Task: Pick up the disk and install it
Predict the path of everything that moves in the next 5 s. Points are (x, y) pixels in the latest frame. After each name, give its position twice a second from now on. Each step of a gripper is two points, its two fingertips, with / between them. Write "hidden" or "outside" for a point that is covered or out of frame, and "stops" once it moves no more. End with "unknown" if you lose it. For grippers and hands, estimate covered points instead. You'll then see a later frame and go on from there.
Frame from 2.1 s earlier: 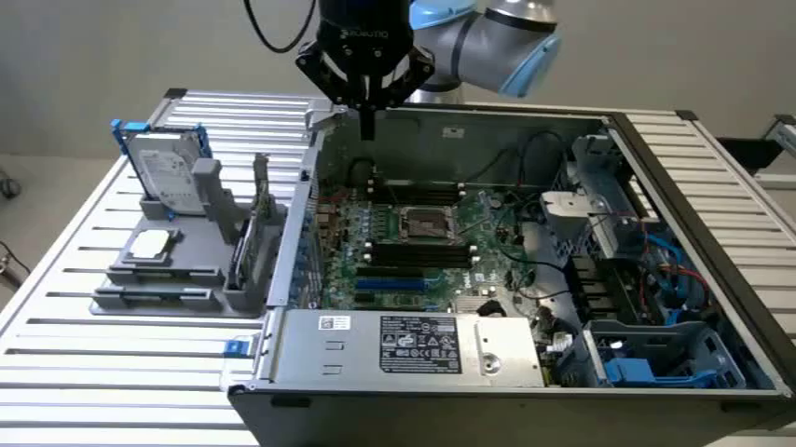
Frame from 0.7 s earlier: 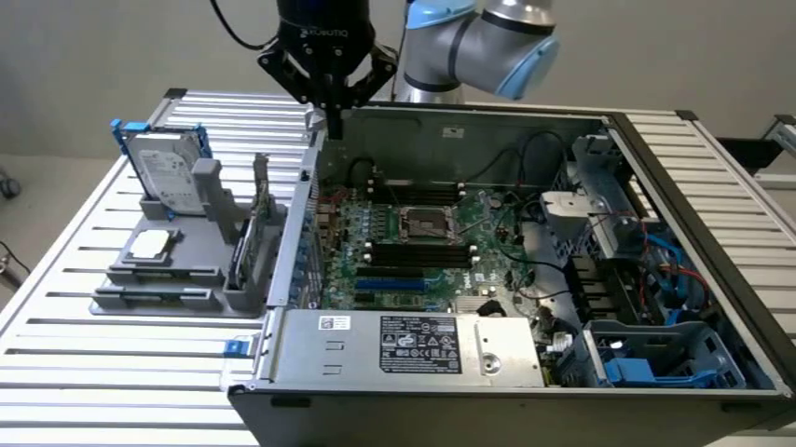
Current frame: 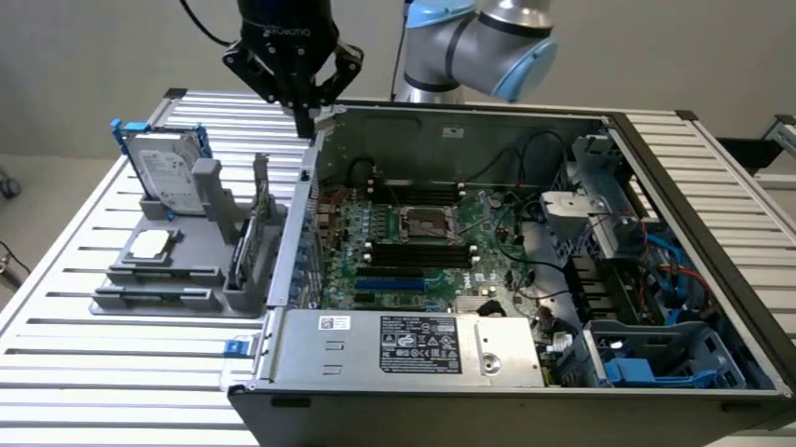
gripper: (313, 142)/(313, 142) (293, 141)/(292, 141) (272, 138)/(272, 138) (256, 130)/(255, 130) (238, 125)/(238, 125) (220, 122)/(219, 122) (202, 120)/(201, 120) (184, 117)/(183, 117) (166, 115)/(166, 115) (150, 112)/(149, 112) (134, 109)/(134, 109)

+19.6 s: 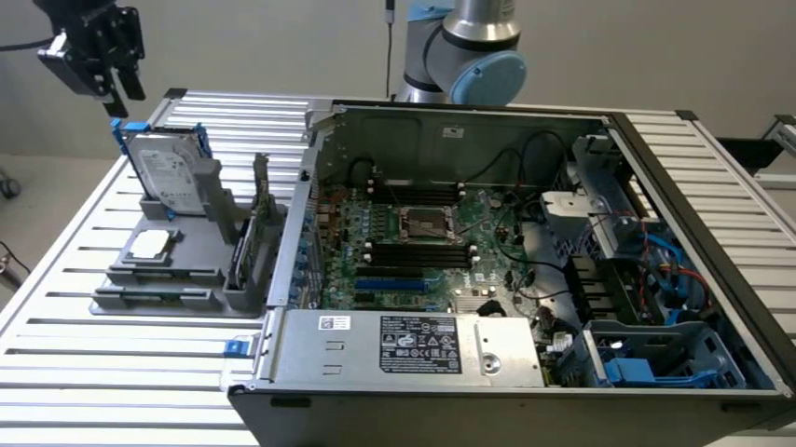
gripper: (140, 105)/(125, 122) (141, 110)/(127, 128) (142, 115)/(130, 133) (145, 121)/(133, 139) (148, 126)/(137, 144) (147, 130)/(136, 148) (150, 135)/(140, 153) (153, 140)/(142, 158) (154, 144)/(144, 162) stops

